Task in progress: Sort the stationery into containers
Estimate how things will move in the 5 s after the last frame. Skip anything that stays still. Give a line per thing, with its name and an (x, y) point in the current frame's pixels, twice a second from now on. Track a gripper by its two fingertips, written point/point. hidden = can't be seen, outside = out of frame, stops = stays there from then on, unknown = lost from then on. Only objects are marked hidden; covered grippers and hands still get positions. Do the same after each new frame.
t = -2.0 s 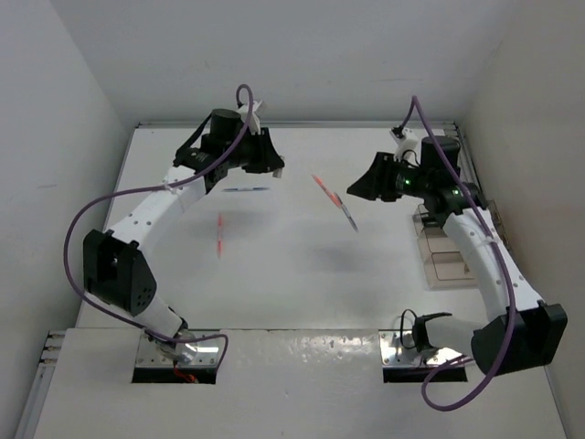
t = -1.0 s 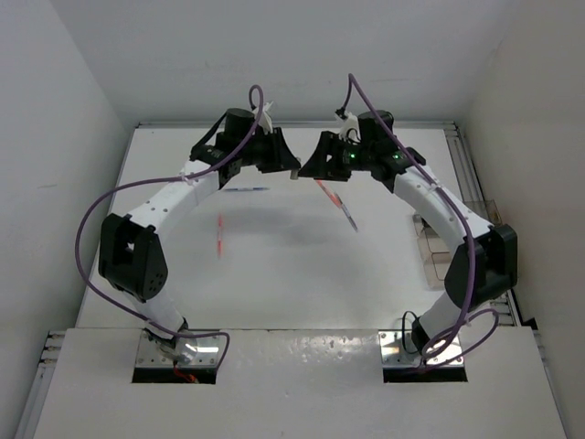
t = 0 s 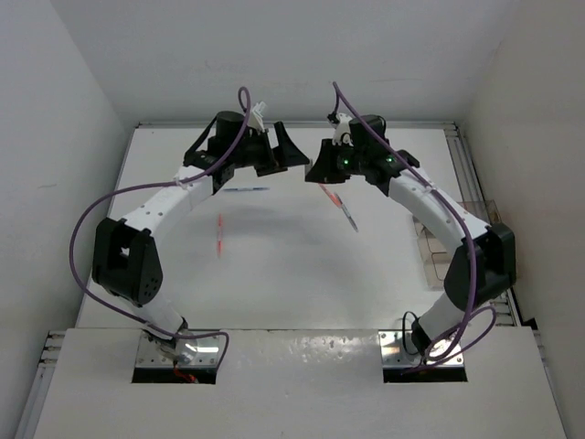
small white eraser: (308, 169) hidden hidden hidden (449, 272) (450, 269) (450, 269) (450, 269) (450, 269) hidden hidden
blue and white pen: (247, 189) (247, 189) (247, 189) (247, 189) (247, 189) (247, 189) (247, 189) (254, 192) (275, 199) (303, 212) (305, 232)
robot's left gripper: (288, 167)/(309, 160) (242, 161)/(270, 165) (238, 176)/(265, 182) (237, 176)/(265, 183) (243, 176)/(267, 187) (230, 168)/(242, 182) (237, 181)/(241, 191) (245, 192)/(246, 195) (270, 207)/(271, 208) (301, 222)/(302, 223) (304, 236)/(304, 235)
robot's right gripper: (309, 177)/(311, 177) (415, 229)/(418, 229) (455, 266)/(458, 268) (458, 277)/(460, 280) (454, 267)/(462, 278) (425, 248)/(437, 258) (418, 238)/(433, 244) (407, 231)/(426, 228) (384, 224)/(398, 204) (346, 234)/(346, 212) (330, 237)/(324, 217)

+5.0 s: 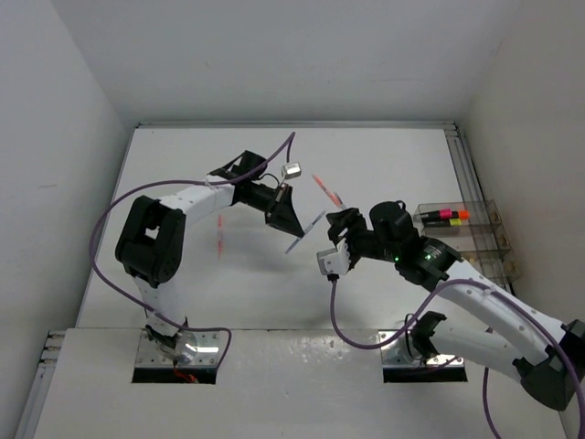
blue and white pen: (305, 232) (308, 232) (310, 235) (336, 230) hidden (454, 238) (461, 232) (461, 233) (453, 243) stops
robot's left gripper: (304, 235)/(304, 235) (307, 235)/(307, 235) (309, 238)/(309, 237) (297, 217)/(300, 216) (274, 204)/(284, 209) (269, 195)/(279, 204) (266, 196)/(278, 204) (265, 196)/(278, 205) (218, 189)/(242, 194) (206, 227)/(227, 229) (221, 233)/(223, 233)
robot's right gripper: (331, 236)/(326, 216) (320, 239)/(313, 225) (311, 231)/(310, 230) (344, 224)/(344, 224) (439, 238)/(439, 237) (464, 244)/(465, 243) (470, 235)/(470, 234) (471, 236)/(474, 227) (453, 222)/(458, 208) (407, 217)/(419, 206) (361, 203)/(371, 200)

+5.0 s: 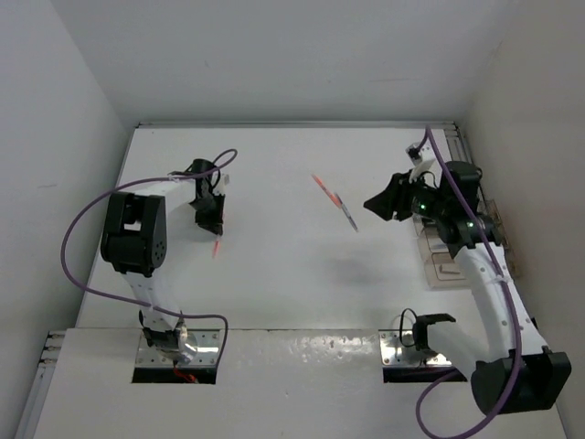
pink pen: (218, 236) (270, 206) (303, 205) (308, 209) (311, 211) hidden hidden hidden hidden (455, 245) (455, 245)
robot's left gripper: (220, 233)/(222, 233) (268, 207)/(269, 208) (305, 200)/(305, 201) (307, 200)/(308, 200) (289, 185)/(301, 196) (255, 182)/(272, 187) (255, 184)/(272, 188) (254, 186)/(272, 188) (259, 170)/(277, 180) (284, 169)/(299, 179) (231, 165)/(253, 171)
robot's right gripper: (365, 202)/(374, 199) (325, 194)/(335, 194) (307, 166)/(317, 165) (308, 170)/(309, 170) (325, 178)/(326, 177) (419, 201)/(419, 199) (435, 227)/(435, 226) (441, 244)/(441, 243) (443, 235)/(445, 216) (410, 193)/(418, 185) (350, 212)/(354, 209)

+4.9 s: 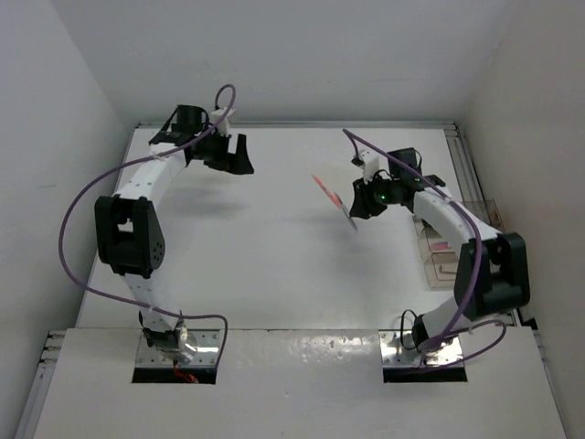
grey-blue pen: (346, 211) (346, 211) (346, 211) (346, 211) (347, 211) (349, 210) (361, 207) (369, 190) hidden hidden hidden
robot's left gripper: (234, 165)/(255, 171) (227, 179)/(248, 184) (225, 181)/(246, 185) (222, 182)/(244, 185) (215, 183)/(236, 185) (216, 185)/(236, 187) (216, 185)/(236, 187) (218, 179)/(238, 180) (218, 184)/(238, 186) stops
robot's right gripper: (351, 213)/(355, 210) (344, 204)/(347, 201) (339, 191)/(344, 188) (337, 195)/(342, 192) (337, 194)/(342, 191) (340, 196)/(343, 193) (350, 193)/(351, 193) (353, 175)/(353, 175) (420, 229)/(420, 228) (438, 240)/(438, 239) (445, 242)/(445, 239)

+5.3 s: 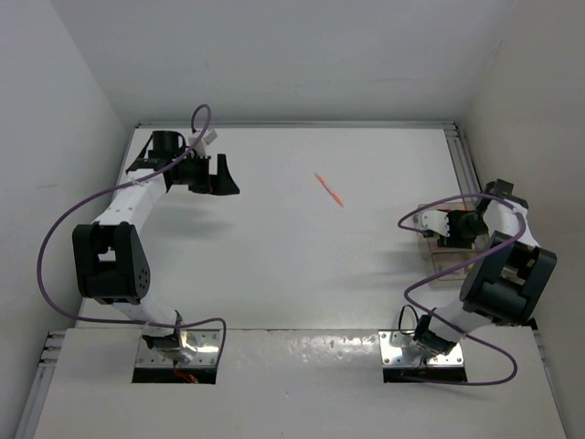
orange pen: (329, 189) (329, 189) (329, 189) (329, 189) (329, 189) (329, 189) (330, 189) (324, 181) (381, 201) (445, 223) (467, 230)
robot's left gripper: (219, 188)/(240, 191) (219, 190)/(240, 192) (205, 196)/(226, 196) (201, 201)/(222, 200) (203, 204)/(223, 203) (204, 205)/(223, 203) (204, 204)/(223, 202) (201, 201)/(221, 199) (196, 196)/(217, 196) (199, 204)/(219, 204) (197, 208)/(218, 208)
robot's right gripper: (447, 242)/(445, 227) (377, 161)/(384, 152) (318, 171)/(326, 167) (316, 167)/(322, 164) (317, 174)/(323, 171) (317, 174)/(320, 171) (315, 175)/(316, 174) (312, 172)/(312, 172) (318, 153)/(319, 152) (413, 219)/(413, 218) (436, 228)/(436, 227)

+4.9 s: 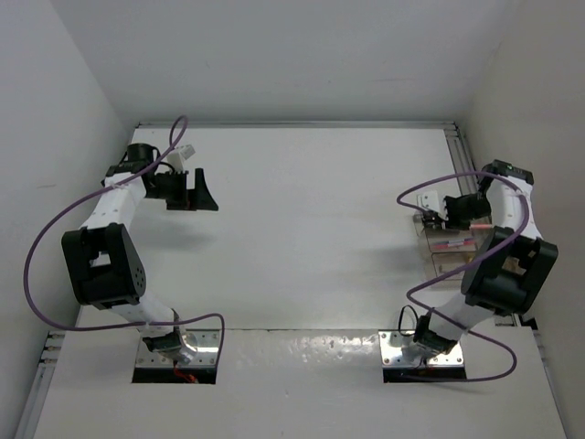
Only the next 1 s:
orange pen: (470, 227) (460, 238) (456, 243)
robot's left gripper: (198, 208)/(218, 208) (194, 209)/(216, 209) (186, 186)/(210, 188)
robot's right gripper: (434, 227)/(434, 226) (440, 235)/(440, 233) (440, 234)/(440, 210)

